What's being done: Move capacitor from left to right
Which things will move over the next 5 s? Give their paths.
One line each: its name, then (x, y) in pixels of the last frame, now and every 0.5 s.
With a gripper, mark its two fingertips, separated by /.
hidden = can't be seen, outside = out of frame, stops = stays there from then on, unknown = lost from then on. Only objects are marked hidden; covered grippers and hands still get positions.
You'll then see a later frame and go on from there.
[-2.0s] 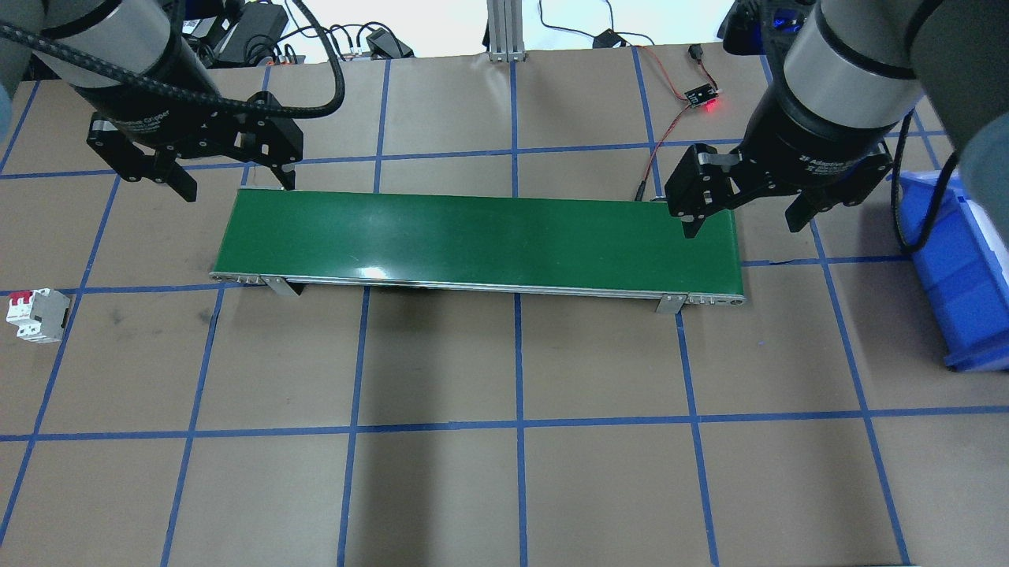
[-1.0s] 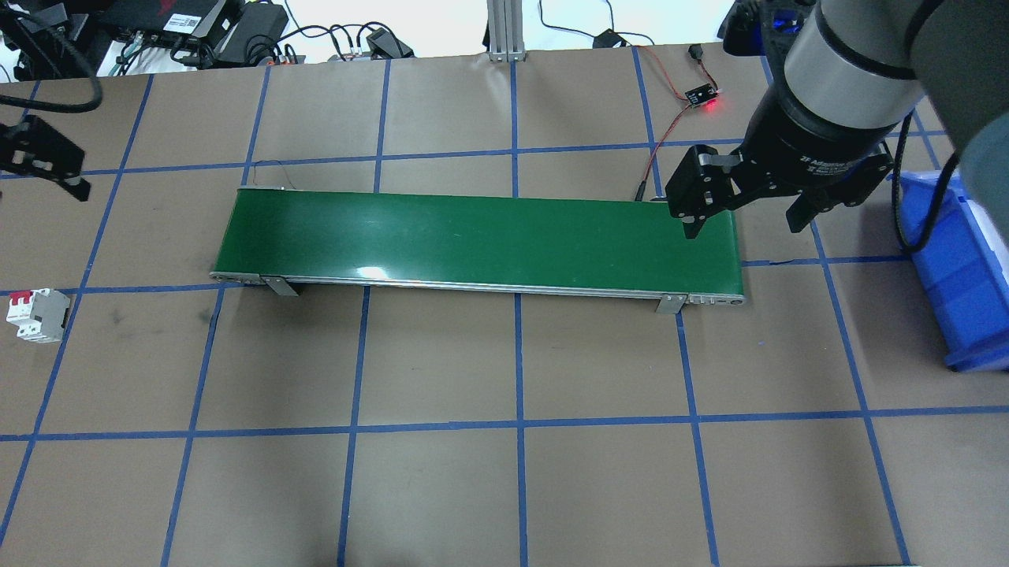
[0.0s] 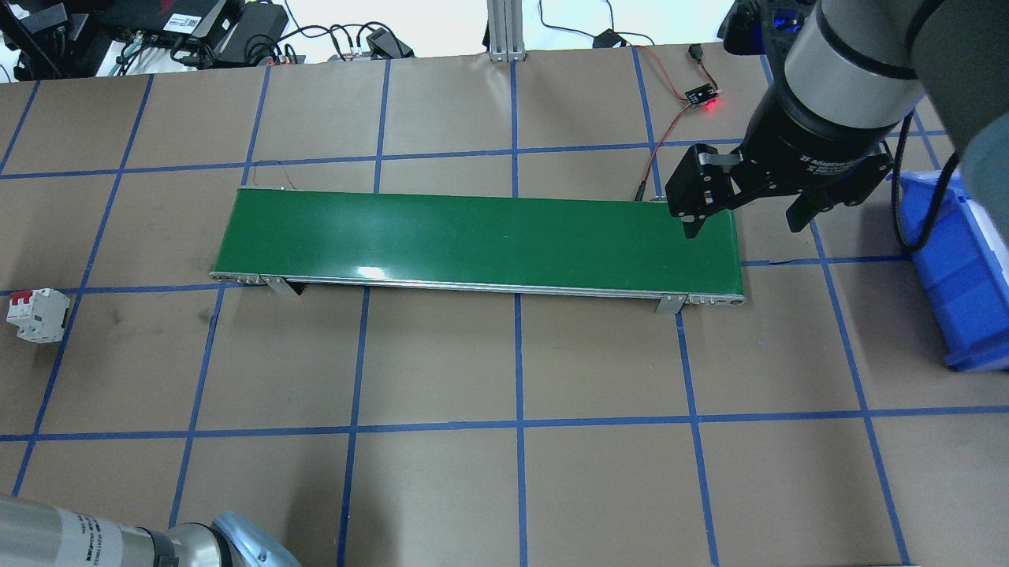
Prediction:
dark cylindrical capacitor: hidden hidden hidden hidden hidden hidden hidden hidden hidden (68, 258) (168, 230)
robot's left gripper: outside outside outside outside outside outside outside outside outside (52, 256)/(74, 255) (164, 223)/(185, 224)

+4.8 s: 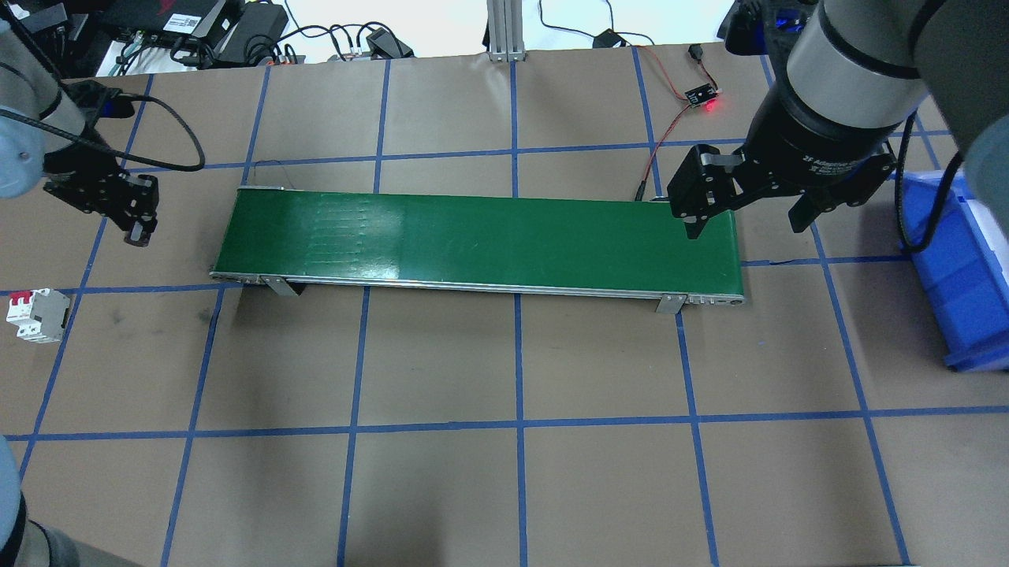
dark cylindrical capacitor: (139, 232) (215, 227) (237, 225) (247, 222) (257, 219) (279, 220) (305, 221) (327, 222) (349, 223) (377, 224) (402, 225)
robot's left gripper: (129, 228)/(151, 230) (206, 225)/(226, 226) (227, 226)/(247, 226) (238, 225)/(257, 225) (244, 222)/(264, 223) (259, 212)/(287, 212) (271, 207)/(322, 206) (248, 221)/(322, 218) (218, 221)/(301, 220) (209, 213)/(293, 216) (210, 211)/(294, 215)
robot's right gripper: (688, 237)/(782, 233) (689, 237)/(784, 233) (693, 239)/(789, 233) (694, 239)/(789, 233) (694, 239)/(789, 233) (694, 239)/(789, 233) (694, 237)/(789, 232) (688, 237)/(783, 232) (672, 224)/(759, 220) (643, 217)/(715, 214) (642, 221)/(704, 230)

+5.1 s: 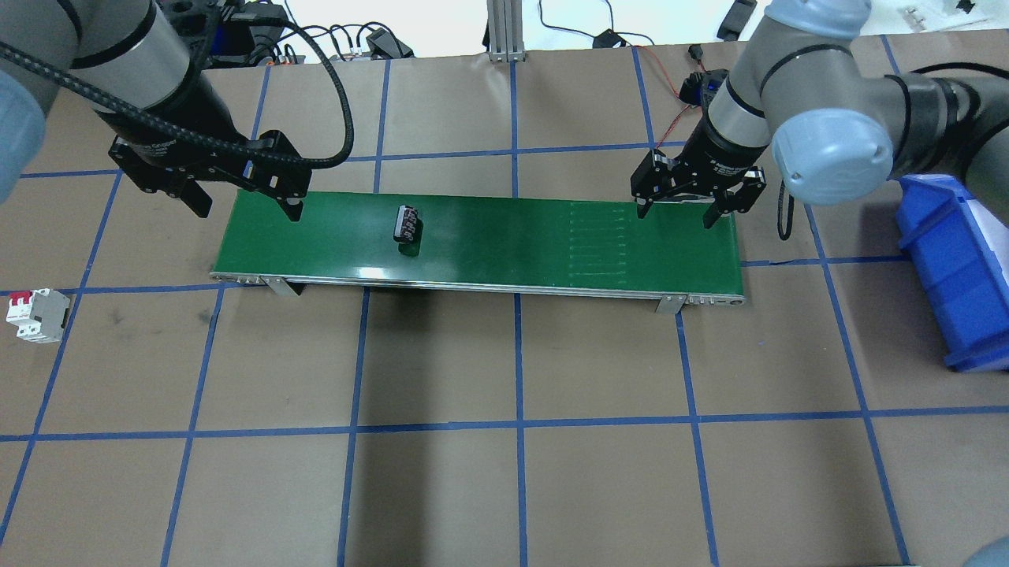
dark cylindrical capacitor: (405, 225) (432, 226) (460, 227) (487, 228) (513, 229) (538, 229) (565, 230) (595, 230) (623, 232) (655, 232) (716, 205)
robot's right gripper: (641, 223)/(702, 233) (633, 230)/(689, 239) (643, 230)/(697, 236) (646, 231)/(699, 236) (648, 229)/(701, 233) (647, 230)/(700, 235) (644, 224)/(697, 234) (636, 218)/(689, 229) (613, 228)/(666, 238) (636, 248)/(670, 250) (677, 232)/(698, 231)

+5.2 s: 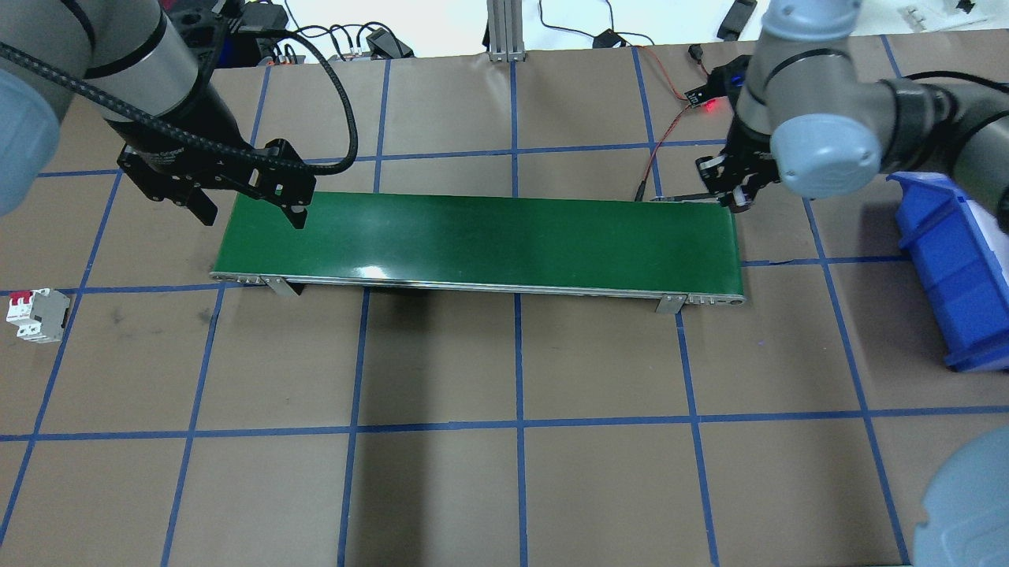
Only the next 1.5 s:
dark cylindrical capacitor: (738, 195) (951, 178) hidden hidden
robot's right gripper: (717, 214)/(739, 211) (926, 196)/(948, 186) outside outside

